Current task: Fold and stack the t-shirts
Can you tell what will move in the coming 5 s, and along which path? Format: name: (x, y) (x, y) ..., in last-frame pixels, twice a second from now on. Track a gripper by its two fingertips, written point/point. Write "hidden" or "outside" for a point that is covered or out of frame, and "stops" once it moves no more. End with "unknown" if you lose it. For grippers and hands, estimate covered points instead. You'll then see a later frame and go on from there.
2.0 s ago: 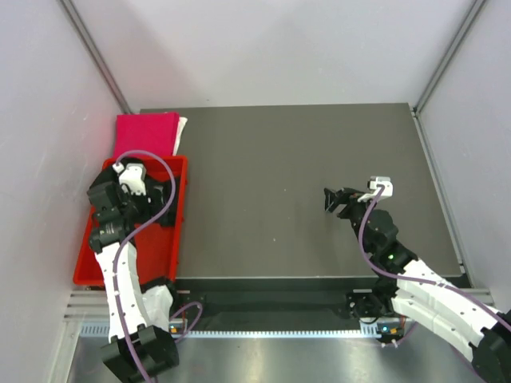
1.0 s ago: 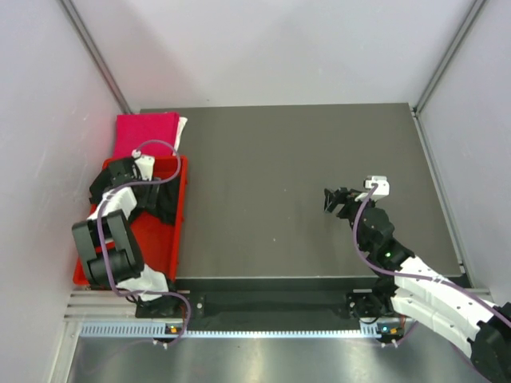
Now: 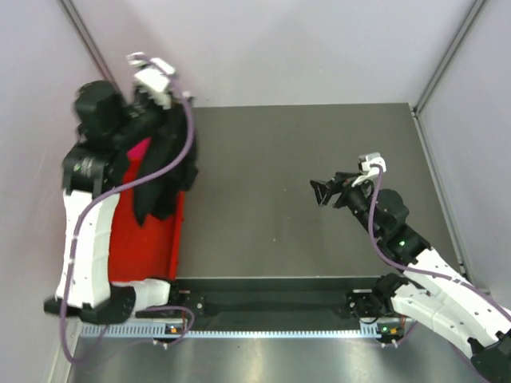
black t-shirt: (165, 164) (244, 192) (254, 197) (254, 199) (255, 199) (259, 197) (275, 180) (272, 195) (287, 130) (284, 160) (283, 166)
robot's left gripper: (189, 104)/(189, 104) (283, 161)/(283, 161) (278, 148)/(288, 162) (222, 171)/(238, 189) (221, 217)/(230, 237) (230, 225)/(230, 225) (177, 159)/(177, 159) (179, 159)/(179, 159) (183, 80)/(183, 80) (204, 195)/(212, 203) (197, 176)/(206, 187)
robot's right gripper: (313, 179)/(337, 172) (318, 182)/(342, 177) (307, 203)/(324, 199) (300, 216)/(318, 214) (299, 211)/(303, 211) (306, 199)/(307, 199) (352, 168)/(352, 168) (360, 151)/(361, 151) (380, 60)/(381, 60) (352, 185)/(353, 185) (354, 199)/(355, 199)

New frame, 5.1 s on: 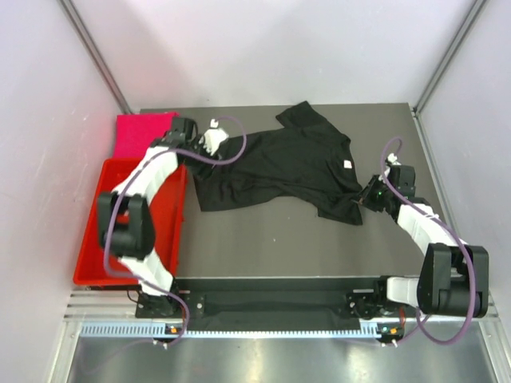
black t-shirt: (283, 166) (282, 166) (282, 166) (282, 166) (297, 178) (289, 148) (290, 90) (287, 149) (286, 184) (287, 180) (287, 179)
robot's left gripper: (201, 165)/(211, 176) (214, 173)/(222, 183) (218, 180)/(222, 185) (218, 178)/(218, 178) (159, 155)/(159, 155) (170, 93)/(170, 93) (165, 52)/(165, 52) (192, 187)/(192, 187) (193, 203)/(193, 203) (198, 196)/(198, 196) (200, 197)/(200, 197)
robot's right gripper: (355, 199)/(355, 199) (355, 196)/(355, 196) (356, 196)/(356, 196) (357, 195)/(357, 195) (390, 173)/(390, 173) (378, 97)/(379, 97) (399, 51)/(399, 51) (363, 203)/(364, 203) (360, 215)/(360, 215) (358, 198)/(363, 203) (351, 206)/(358, 210)

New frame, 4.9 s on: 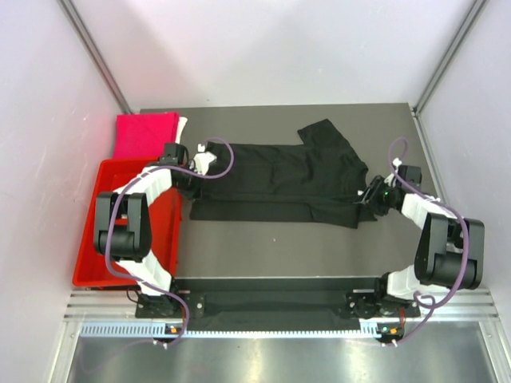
black t-shirt: (287, 180) (287, 179) (287, 179) (287, 179) (287, 179) (287, 180) (287, 196) (287, 201) stops
robot's left gripper: (200, 197)/(200, 197) (200, 197)/(200, 197) (201, 192)/(201, 192) (195, 176)/(203, 181) (204, 214)/(210, 227) (209, 209)/(209, 209) (208, 237)/(208, 237) (200, 186)/(209, 196) (194, 172)/(205, 178) (197, 173)/(206, 177) (201, 172)/(209, 176)
robot's right gripper: (355, 202)/(362, 207) (357, 206)/(357, 206) (356, 194)/(356, 194) (365, 191)/(378, 198) (366, 215)/(378, 222) (371, 219)/(372, 219) (381, 227)/(382, 228) (393, 183)/(410, 197) (355, 134)/(367, 137) (329, 145)/(339, 146) (332, 150)/(332, 150)

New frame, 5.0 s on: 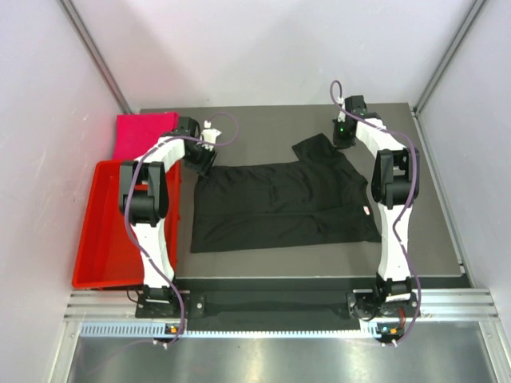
black t-shirt: (287, 201) (287, 202) (287, 203) (284, 208) (283, 215) (283, 217) (283, 218) (283, 218) (284, 216) (285, 209) (279, 210)
robot's left gripper: (202, 172)/(209, 176) (195, 168)/(204, 172) (204, 168)/(204, 168) (203, 179)/(203, 179) (200, 203)/(200, 203) (197, 199)/(197, 199) (196, 203)/(198, 206) (193, 181)/(202, 191) (196, 187)/(204, 193) (206, 209)/(206, 209) (215, 247)/(216, 250)
robot's right gripper: (332, 150)/(332, 150) (334, 146)/(334, 146) (333, 151)/(333, 151) (343, 166)/(343, 166) (352, 199)/(352, 199) (354, 204)/(354, 204) (357, 217)/(360, 217) (364, 185)/(378, 191) (362, 188)/(365, 190) (347, 157)/(347, 157) (300, 136)/(308, 139)

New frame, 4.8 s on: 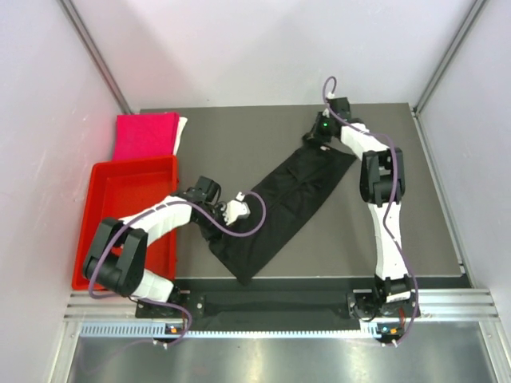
black t-shirt: (279, 209) (277, 212) (276, 212) (276, 210) (284, 201) (289, 195) (289, 195) (289, 195) (290, 197) (290, 193) (290, 182)
robot's left gripper: (220, 239)/(220, 239) (202, 243)/(206, 253) (199, 231)/(207, 243) (201, 228)/(209, 242) (222, 225)/(228, 241) (230, 236)/(227, 255) (238, 239)/(233, 257) (243, 241)/(239, 252) (244, 249)/(244, 249) (252, 247)/(252, 247) (258, 196)/(258, 196)
robot's right gripper: (307, 139)/(308, 140) (322, 129)/(335, 134) (352, 160)/(359, 166) (343, 150)/(343, 150) (311, 122)/(315, 127) (366, 132)/(376, 141) (324, 229)/(336, 235) (301, 258)/(313, 262) (300, 262)/(300, 262) (317, 262)/(317, 262) (313, 207)/(313, 207)

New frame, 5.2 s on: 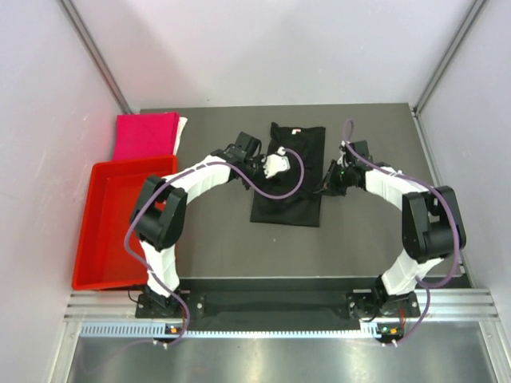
black t-shirt: (291, 176) (291, 175) (291, 175) (291, 175) (291, 175) (291, 175) (291, 175) (290, 178) (286, 202) (286, 191) (288, 183)
robot's left gripper: (260, 183)/(260, 183) (261, 175)/(262, 177) (256, 147)/(262, 157) (248, 179)/(253, 189) (253, 208)/(255, 224) (255, 208)/(255, 224) (258, 205)/(259, 214) (255, 214)/(255, 214) (244, 234)/(244, 234) (254, 173)/(254, 173) (260, 157)/(260, 157)
robot's right gripper: (316, 192)/(316, 192) (318, 185)/(324, 189) (326, 176)/(332, 178) (305, 191)/(307, 192) (317, 175)/(320, 176) (316, 216)/(328, 220) (313, 220)/(315, 222) (315, 222)/(315, 222) (321, 246)/(321, 246) (323, 190)/(323, 190) (322, 164)/(322, 164)

